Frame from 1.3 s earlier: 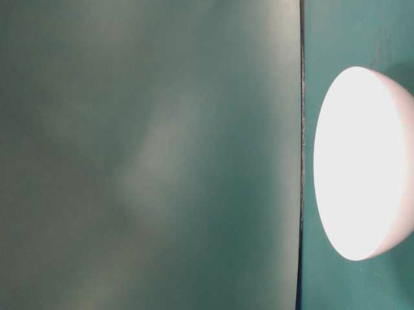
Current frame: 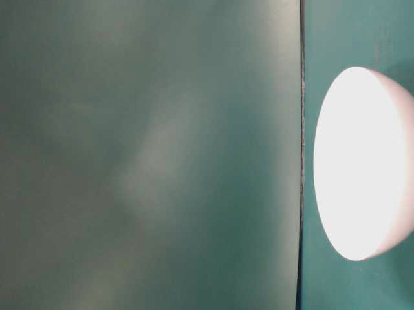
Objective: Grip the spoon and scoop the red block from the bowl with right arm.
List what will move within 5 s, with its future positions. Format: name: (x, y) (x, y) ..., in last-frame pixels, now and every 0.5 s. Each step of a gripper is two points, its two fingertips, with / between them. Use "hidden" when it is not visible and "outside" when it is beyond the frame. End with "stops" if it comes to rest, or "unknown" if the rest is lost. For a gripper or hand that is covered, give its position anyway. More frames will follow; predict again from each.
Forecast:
red plastic spoon: hidden hidden hidden hidden hidden hidden hidden (307, 26) (254, 67) (237, 121) (305, 107)
black robot gripper: outside outside outside outside outside outside outside outside outside (201, 59)/(212, 56) (255, 67)/(261, 62)

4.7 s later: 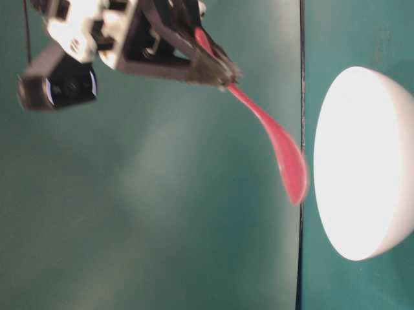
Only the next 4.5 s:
red plastic spoon: (274, 138) (326, 87) (353, 91) (360, 129) (364, 149) (364, 156) (304, 130) (245, 139) (187, 149) (150, 155)
small red block: hidden hidden hidden (387, 202) (384, 206) (379, 212) (306, 167) (247, 175) (188, 185) (151, 191)
black robot gripper: (227, 83)/(237, 77) (274, 57)/(277, 52) (303, 61)/(305, 56) (313, 95)/(315, 91) (320, 113)/(323, 108) (325, 117)/(328, 113) (277, 76)/(282, 72) (222, 81)/(229, 77) (166, 88)/(176, 84) (131, 92)/(142, 89)

